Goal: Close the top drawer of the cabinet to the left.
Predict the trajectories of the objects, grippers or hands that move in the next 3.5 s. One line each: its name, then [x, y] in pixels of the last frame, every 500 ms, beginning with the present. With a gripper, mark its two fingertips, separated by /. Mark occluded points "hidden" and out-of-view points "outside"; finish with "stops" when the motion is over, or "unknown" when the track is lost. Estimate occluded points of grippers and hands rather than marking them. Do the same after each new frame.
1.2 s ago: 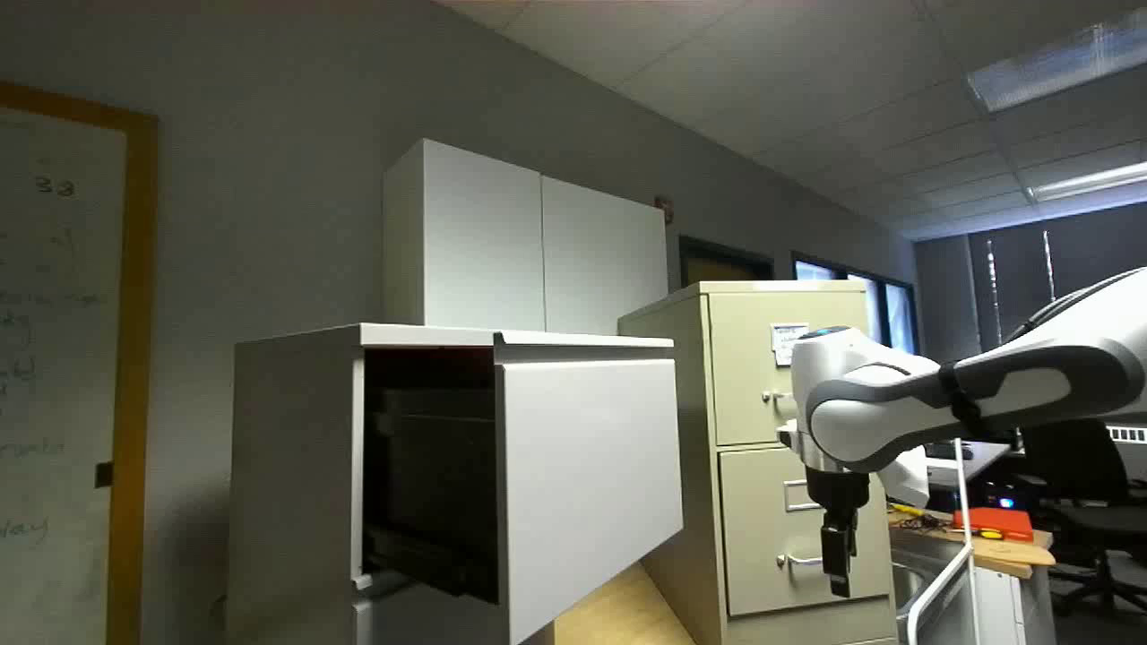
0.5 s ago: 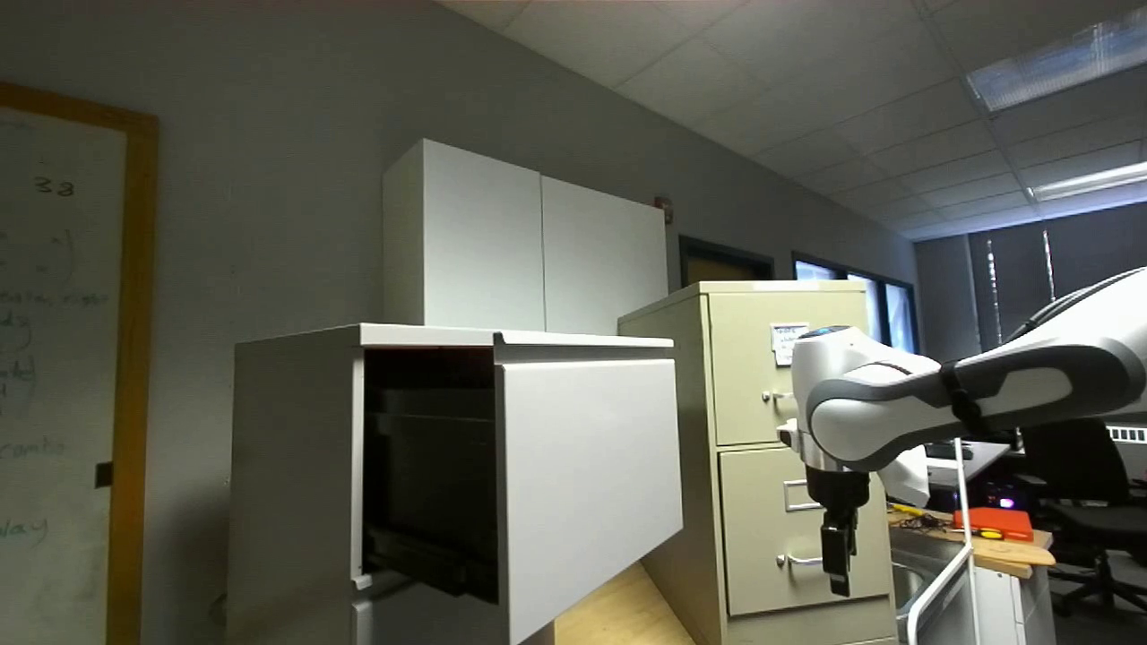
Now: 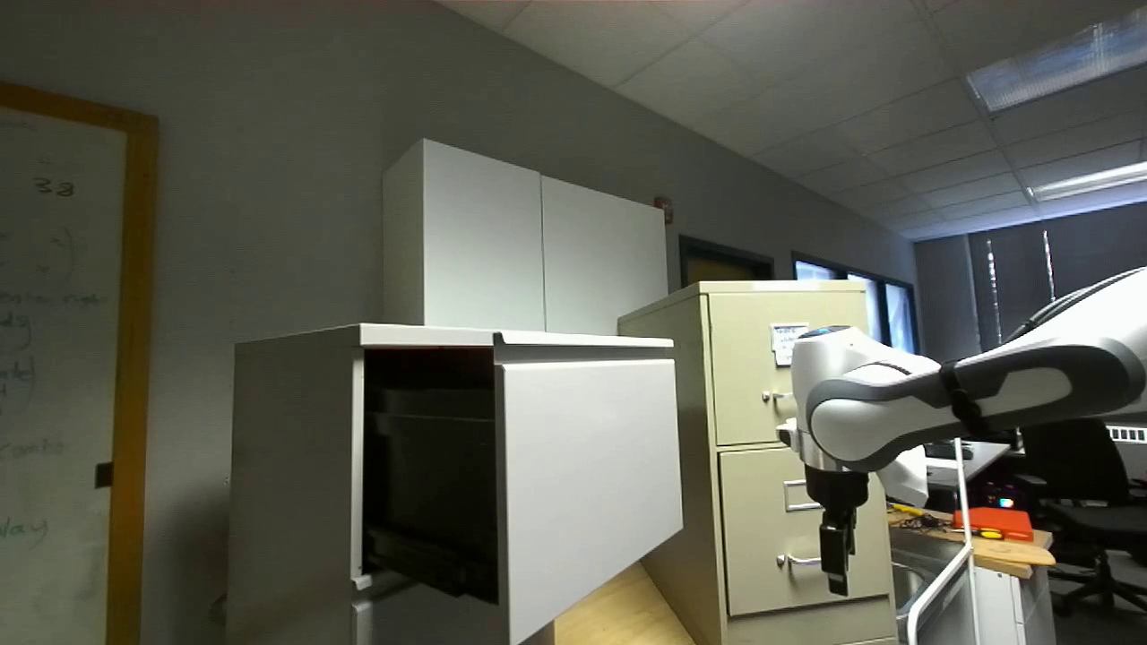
white cabinet drawer: [534, 480] [534, 480] [534, 480] [533, 480] [530, 479] [527, 479] [507, 470] [482, 460]
gripper: [847, 555]/[841, 593] [820, 525]/[814, 564] [773, 475]/[767, 503] [722, 457]/[720, 462] [682, 442]/[681, 445] [632, 432]/[631, 434] [589, 429]/[588, 431] [536, 429]/[534, 431]

